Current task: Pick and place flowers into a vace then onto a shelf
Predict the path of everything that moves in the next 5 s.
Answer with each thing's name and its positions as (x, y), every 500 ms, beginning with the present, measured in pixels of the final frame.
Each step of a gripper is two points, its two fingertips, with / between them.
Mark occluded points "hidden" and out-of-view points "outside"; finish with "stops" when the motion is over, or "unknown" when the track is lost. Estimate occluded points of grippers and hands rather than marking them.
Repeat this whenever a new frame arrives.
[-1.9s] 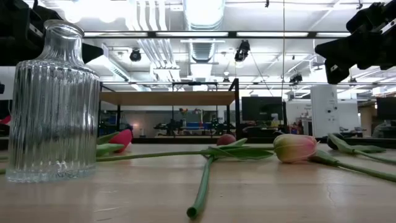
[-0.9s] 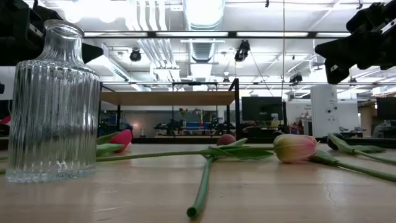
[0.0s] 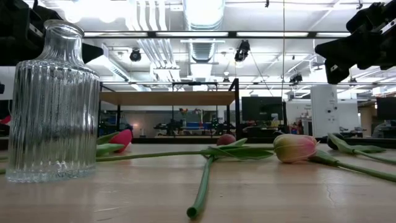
robot's right gripper: (316, 49)/(316, 49) (316, 49)/(316, 49) (312, 48)/(312, 48) (305, 65)/(305, 66) (300, 39)/(299, 53) (290, 48)/(299, 60) (320, 91)/(338, 95) (333, 127)/(351, 126) (328, 148)/(347, 147) (335, 153)/(349, 152) (342, 151)/(343, 151)

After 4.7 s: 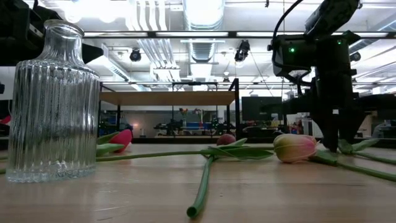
dark purple tulip: (354, 149) (351, 140) (329, 95) (341, 59) (353, 23) (361, 2) hidden hidden hidden hidden hidden
robot's right gripper: (339, 153)/(346, 152) (335, 141)/(335, 141) (302, 89)/(302, 89) (289, 29)/(289, 30) outside outside outside outside outside outside outside

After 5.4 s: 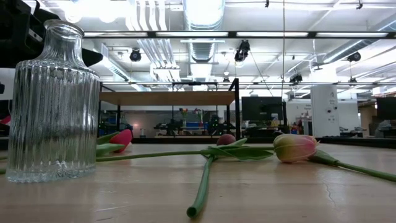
robot's right gripper: outside outside outside outside outside outside/(272, 13) (264, 45)/(282, 65) (281, 80)/(306, 94) (291, 114)/(318, 123) (290, 139)/(317, 146) (305, 155)/(324, 158)

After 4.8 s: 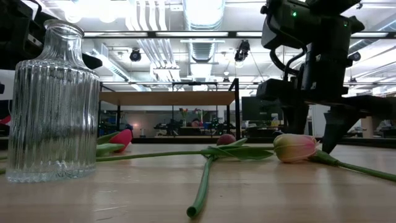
magenta tulip: (337, 162) (334, 154) (332, 146) (324, 128) (294, 65) (273, 13) hidden hidden hidden hidden hidden
robot's right gripper: (300, 155)/(326, 158) (314, 151)/(319, 152) (315, 147)/(315, 147) (288, 123)/(288, 123) (266, 60)/(266, 60) (272, 1)/(272, 1) outside outside outside outside outside

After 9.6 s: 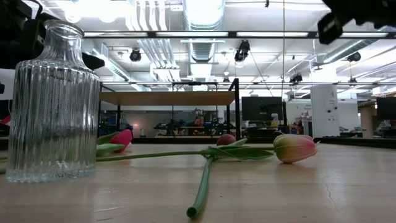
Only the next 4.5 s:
pale pink tulip: (90, 145) (90, 145) (90, 145) (90, 145) (90, 145) (90, 145) (90, 145) (90, 145) (89, 145) (95, 129)
robot's left gripper: (104, 61)/(104, 61) (105, 23)/(105, 23) (114, 23)/(110, 5) (137, 3)/outside (118, 55)/(128, 47) (99, 91)/(111, 88) (83, 123)/(94, 122) (73, 142)/(84, 141) (65, 151)/(73, 151) (78, 134)/(78, 134)
robot's right gripper: outside (314, 17)/(314, 17) (312, 19)/(312, 19) (318, 19)/(318, 19) (318, 22)/(318, 22) (320, 8)/(320, 8) (327, 6)/(327, 6) outside outside outside

